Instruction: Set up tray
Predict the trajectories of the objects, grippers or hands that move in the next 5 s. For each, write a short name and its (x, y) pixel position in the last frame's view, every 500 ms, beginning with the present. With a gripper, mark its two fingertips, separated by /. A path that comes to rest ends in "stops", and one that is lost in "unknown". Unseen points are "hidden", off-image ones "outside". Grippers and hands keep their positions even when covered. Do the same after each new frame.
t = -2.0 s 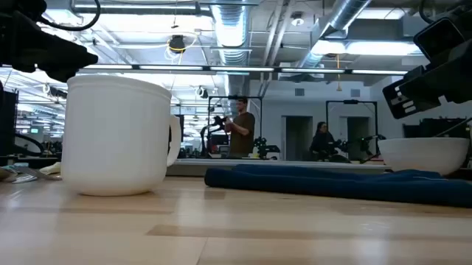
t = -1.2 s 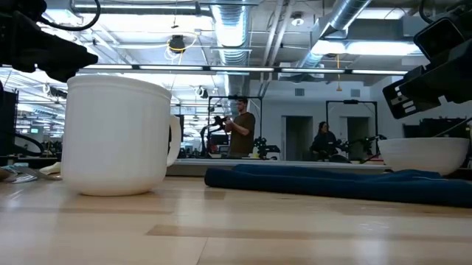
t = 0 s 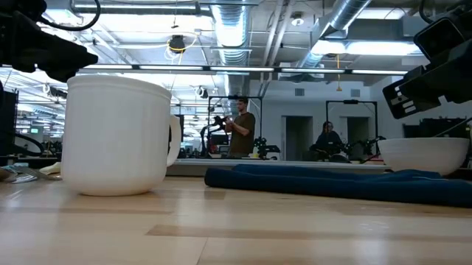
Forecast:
robot's left gripper: (95, 59)/(86, 54) (96, 59)/(86, 54) (96, 55)/(87, 49) (98, 53)/(89, 52) (95, 28)/(85, 23) (94, 12)/(84, 4) (109, 30)/(99, 25) (109, 16)/(98, 6) (133, 30)/(124, 23) (141, 68)/(134, 55) (137, 96)/(130, 89)
robot's right gripper: (418, 89)/(401, 96) (418, 89)/(401, 96) (409, 91)/(394, 97) (396, 52)/(382, 60) outside (330, 14)/(328, 23) (268, 28)/(268, 37) (224, 12)/(224, 21) (290, 53)/(288, 60) (344, 64)/(339, 69) (363, 51)/(356, 56)

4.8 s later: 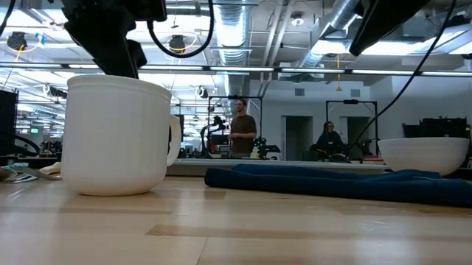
white mug: (119, 135) (119, 135) (119, 135) (118, 135) (160, 90) (196, 81) (195, 133) (196, 144) (193, 147) stops
robot's left gripper: (140, 96)/(135, 89) (133, 97)/(125, 90) (135, 100)/(125, 92) (137, 119)/(131, 115) (150, 81)/(150, 81) (192, 75)/(192, 75) (187, 138)/(187, 138) (190, 134)/(190, 134) (182, 135)/(187, 135) (155, 96)/(159, 95) (113, 109)/(112, 109)
robot's right gripper: (359, 55)/(353, 60) (364, 50)/(358, 56) (362, 47)/(356, 53) (362, 47)/(356, 53) (367, 48)/(360, 54) (393, 45)/(382, 53) (395, 44)/(384, 52) (401, 44)/(389, 52) (410, 42)/(397, 52) (409, 41)/(396, 51) (415, 32)/(399, 43)

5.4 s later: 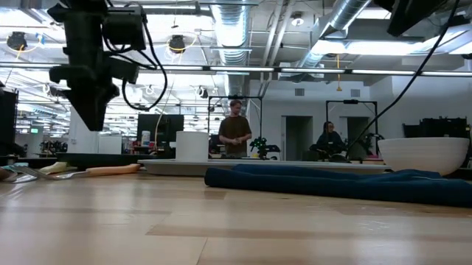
dark plate: (106, 161) (106, 161) (106, 161) (106, 161) (106, 161) (114, 144) (122, 127) (162, 116) (200, 119) (211, 140) (219, 151)
robot's left gripper: (99, 131)/(93, 131) (102, 146)/(101, 147) (105, 149)/(104, 151) (103, 160)/(103, 164) (102, 161)/(102, 163) (100, 159)/(100, 159) (124, 124)/(124, 124) (141, 102)/(141, 102) (176, 115)/(176, 115) (193, 138)/(193, 138) (195, 149)/(195, 149)
robot's right gripper: (408, 32)/(394, 43) (422, 35)/(405, 45) (443, 23)/(421, 36) (442, 21)/(420, 35) (442, 21)/(420, 34) (442, 21)/(420, 34) (441, 19)/(420, 33) (442, 18)/(420, 33) (442, 19)/(420, 33) (444, 20)/(423, 34) (446, 20)/(425, 35)

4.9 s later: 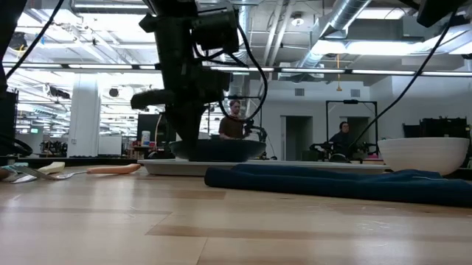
dark plate: (218, 150) (223, 156) stops
white bowl: (423, 156) (423, 156) (423, 156) (423, 156) (423, 156) (423, 156) (423, 156) (423, 156) (421, 155) (419, 154) (400, 140)
robot's left gripper: (194, 148)/(193, 148) (201, 146)/(198, 147) (193, 127)/(188, 131) (203, 23)/(200, 18) outside (147, 7)/outside (141, 16)/(135, 7) stops
robot's right gripper: (447, 21)/(425, 35) (447, 19)/(425, 34) (426, 24)/(412, 39) (409, 97)/(407, 95) (403, 87)/(401, 86) (416, 100)/(417, 102) (402, 118)/(404, 118) (401, 132)/(404, 130) (402, 146)/(403, 143) (404, 149)/(405, 148) (408, 138)/(408, 137)

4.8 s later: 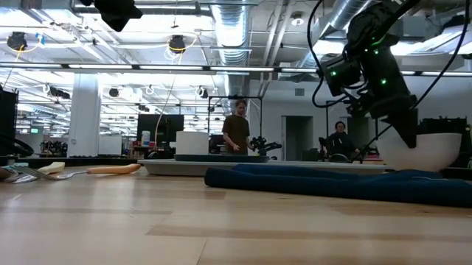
white bowl: (419, 152) (372, 122) (287, 112) (249, 126) (234, 130) (227, 131) (225, 135) (224, 138) (221, 141) stops
robot's left gripper: (142, 15)/(135, 5) (142, 16)/(136, 7) (139, 29)/(134, 21) (135, 36)/(131, 28) (133, 38)/(130, 30) (133, 39)/(130, 31) (133, 39)/(130, 31) (132, 40)/(128, 32) (131, 41)/(127, 33) (129, 44)/(126, 37) (133, 62)/(130, 57)
robot's right gripper: (412, 147)/(413, 146) (364, 113)/(364, 113) (279, 100)/(279, 100) (245, 113)/(245, 113) (236, 121)/(236, 121) (226, 124)/(226, 124) (229, 128)/(229, 128) (230, 128)/(230, 128) (235, 128)/(232, 126) (256, 82)/(253, 86) (313, 70)/(310, 77)

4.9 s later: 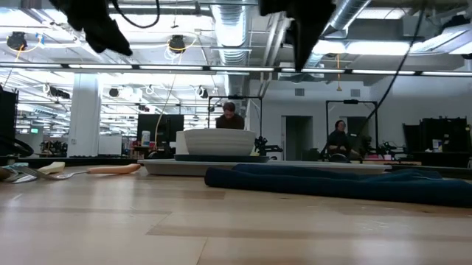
blue cloth napkin: (343, 185) (343, 185) (343, 185) (345, 184) (346, 184) (345, 184) (354, 179) (356, 162) (338, 118) (339, 112) (316, 109)
robot's left gripper: (132, 54)/(130, 48) (129, 87)/(127, 82) (129, 87)/(127, 82) (127, 85)/(124, 80) stops
robot's right gripper: (304, 64)/(300, 71) (371, 106)/(360, 115) (416, 170)/(403, 174) (454, 220)/(439, 217) (430, 169)/(416, 175) (430, 206)/(418, 202) (435, 212)/(432, 210) (445, 144)/(445, 144) (382, 72)/(382, 72) (356, 64)/(356, 64) (333, 62)/(333, 62)

